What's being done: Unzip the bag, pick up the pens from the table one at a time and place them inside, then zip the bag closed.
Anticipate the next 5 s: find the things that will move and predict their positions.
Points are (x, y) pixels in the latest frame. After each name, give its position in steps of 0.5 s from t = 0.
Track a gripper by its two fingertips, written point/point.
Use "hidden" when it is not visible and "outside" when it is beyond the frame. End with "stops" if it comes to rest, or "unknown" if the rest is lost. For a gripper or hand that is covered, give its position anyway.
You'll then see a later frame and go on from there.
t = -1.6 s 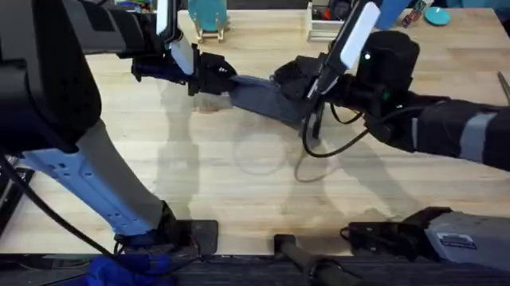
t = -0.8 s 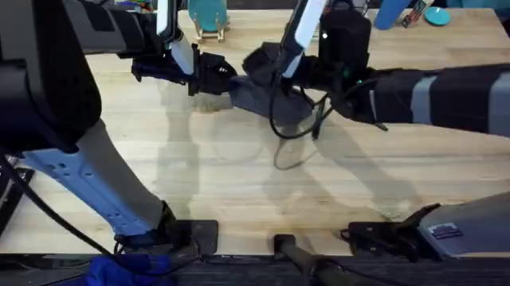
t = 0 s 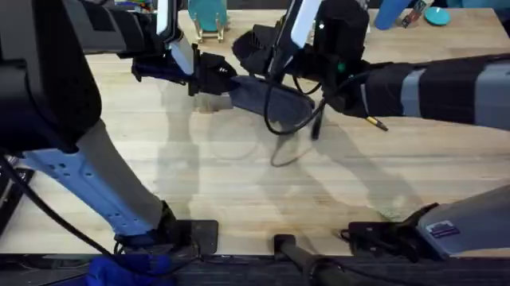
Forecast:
robot's left gripper: (239, 79)/(239, 80) (239, 79)/(239, 80) (239, 79)/(239, 80) (238, 65)/(240, 96) (238, 62)/(240, 91) (237, 50)/(239, 79) (230, 48)/(233, 76) stops
robot's right gripper: (234, 46)/(234, 46) (230, 60)/(246, 15) (249, 77)/(265, 34) (267, 86)/(284, 44) (272, 85)/(290, 43) (274, 50)/(302, 14) (281, 19)/outside (288, 45)/(317, 21) (292, 50)/(322, 26) (295, 57)/(295, 57) (293, 58)/(293, 58)

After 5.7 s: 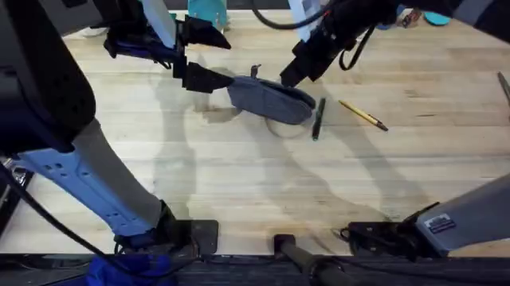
robot's right gripper: (285, 82)/(285, 82) (285, 86)/(285, 86) (283, 93)/(283, 93) (280, 97)/(280, 97) (269, 110)/(286, 87) (268, 110)/(286, 87) (269, 104)/(287, 82) (295, 41)/(329, 29) (327, 50)/(367, 46) (373, 59)/(422, 47) (361, 79)/(401, 69)

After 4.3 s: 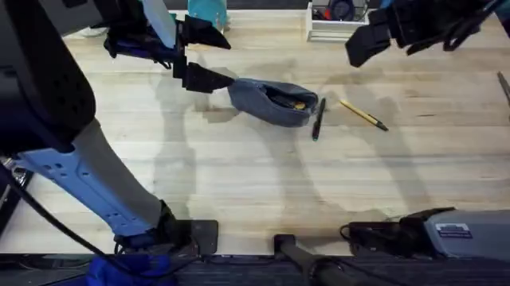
yellow pen: (363, 115) (363, 115) (363, 115) (363, 115) (361, 116) (359, 108) (362, 76) (334, 83) (320, 95) (309, 102) (294, 100)
robot's right gripper: (359, 60)/(407, 50) (371, 65)/(415, 54) (349, 91)/(384, 80) (340, 112)/(370, 101) (348, 110)/(359, 106) (354, 107)/(354, 107) (358, 62)/(358, 62) (324, 72)/(324, 72) (307, 89)/(307, 89) (294, 99)/(294, 99) (285, 100)/(285, 100)

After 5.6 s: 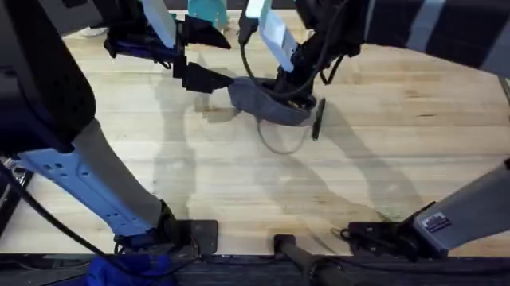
robot's right gripper: (272, 94)/(272, 94) (268, 103)/(271, 92) (266, 114)/(273, 84) (275, 80)/(293, 47) (309, 79)/(347, 62) (319, 88)/(362, 87) (333, 90)/(375, 96) (330, 109)/(364, 120) (328, 107)/(361, 117) (318, 113)/(352, 120) (318, 115)/(351, 121)

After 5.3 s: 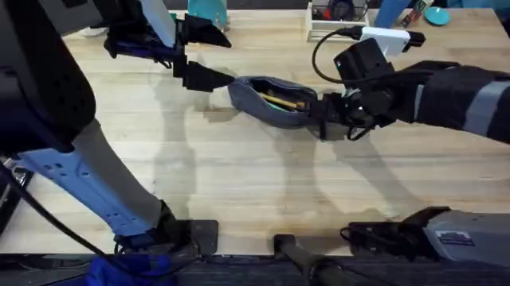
black pen: (324, 119) (329, 119) (333, 98) (335, 63) (293, 62) (286, 75) (278, 87) (278, 94) (280, 99) stops
robot's right gripper: (321, 116)/(348, 120) (334, 116)/(335, 116) (336, 92)/(336, 92) (334, 58)/(334, 58) (295, 68)/(295, 68) (279, 92)/(279, 92) (278, 94)/(278, 94) (277, 95)/(278, 90) (272, 108)/(283, 73) (269, 91)/(286, 53) (273, 64)/(304, 35)

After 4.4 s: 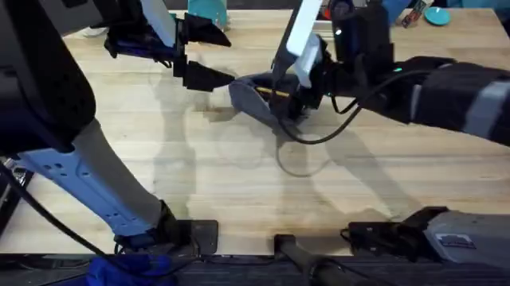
robot's left gripper: (230, 44)/(233, 73) (230, 44)/(233, 73) (228, 47)/(230, 77) (212, 42)/(215, 78) (210, 49)/(211, 85) (213, 62)/(214, 93) stops
robot's right gripper: (270, 99)/(284, 63) (270, 66)/(300, 34) (276, 40)/(315, 21) (260, 36)/(303, 28) (246, 35)/(290, 45) (276, 47)/(313, 78) (275, 56)/(310, 86) (263, 63)/(298, 89) (255, 61)/(287, 86) (247, 69)/(274, 93) (241, 70)/(266, 93)

